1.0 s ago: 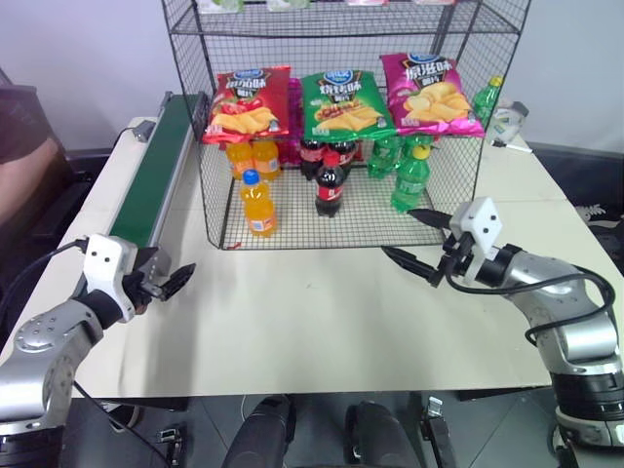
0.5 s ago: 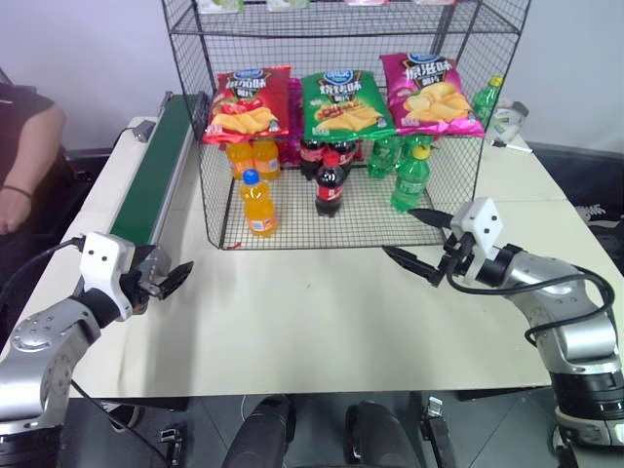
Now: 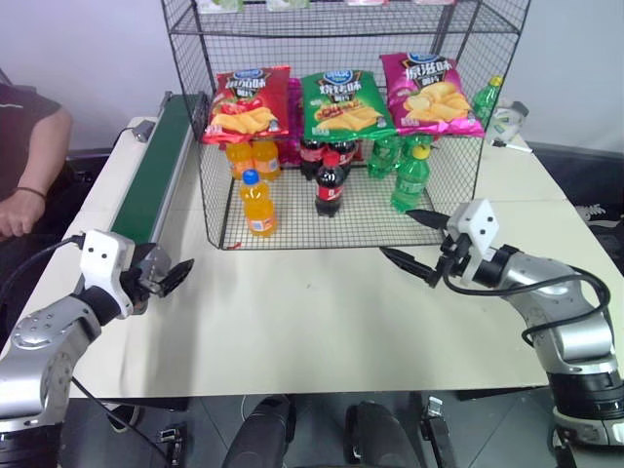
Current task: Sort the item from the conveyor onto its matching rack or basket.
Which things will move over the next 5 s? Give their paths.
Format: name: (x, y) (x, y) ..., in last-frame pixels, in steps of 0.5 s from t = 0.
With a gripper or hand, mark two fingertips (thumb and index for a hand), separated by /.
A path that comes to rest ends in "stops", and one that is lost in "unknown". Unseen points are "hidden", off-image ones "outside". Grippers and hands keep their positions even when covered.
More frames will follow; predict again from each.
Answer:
orange soda bottle with blue cap: (257, 205) (257, 205) (253, 206) (166, 155) (119, 102) (152, 104) (142, 121) (133, 140) (121, 162) (108, 185) (92, 214)
left gripper: (157, 244)/(194, 258) (156, 241)/(194, 254) (162, 242)/(201, 256) (161, 241)/(199, 254) (127, 241)/(175, 246) (57, 240)/(111, 236) (55, 239)/(109, 235) (63, 245)/(116, 241) (68, 245)/(121, 243) (67, 242)/(120, 239) (60, 231)/(112, 227)
right gripper: (378, 248)/(405, 212) (374, 242)/(402, 207) (371, 241)/(398, 208) (360, 242)/(386, 208) (353, 240)/(379, 207) (341, 245)/(367, 211) (335, 247)/(360, 212) stops
human hand: (3, 237)/(8, 236) (138, 175)/(164, 184) (234, 181)/(251, 188) (109, 112)/(144, 103) (82, 71)/(107, 75) (126, 76)/(145, 78) outside outside outside outside outside

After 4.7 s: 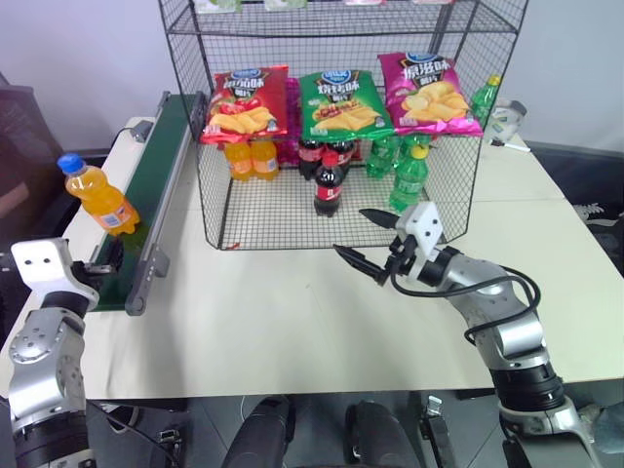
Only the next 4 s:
orange soda bottle with blue cap: (100, 197) (87, 225) (82, 240) (161, 227) (253, 209) stops
left gripper: (66, 241)/(120, 238) (55, 225)/(107, 220) (53, 218)/(97, 214) (138, 207)/(176, 204) (237, 192)/(270, 191) (237, 183)/(271, 181) (224, 182)/(266, 180) (205, 187)/(246, 189) (181, 208)/(220, 223)
right gripper: (332, 245)/(358, 211) (329, 244)/(355, 210) (328, 244)/(354, 210) (334, 241)/(361, 206) (342, 236)/(369, 202) (345, 235)/(373, 202) (345, 234)/(374, 201) (349, 235)/(378, 201) (360, 239)/(388, 204)

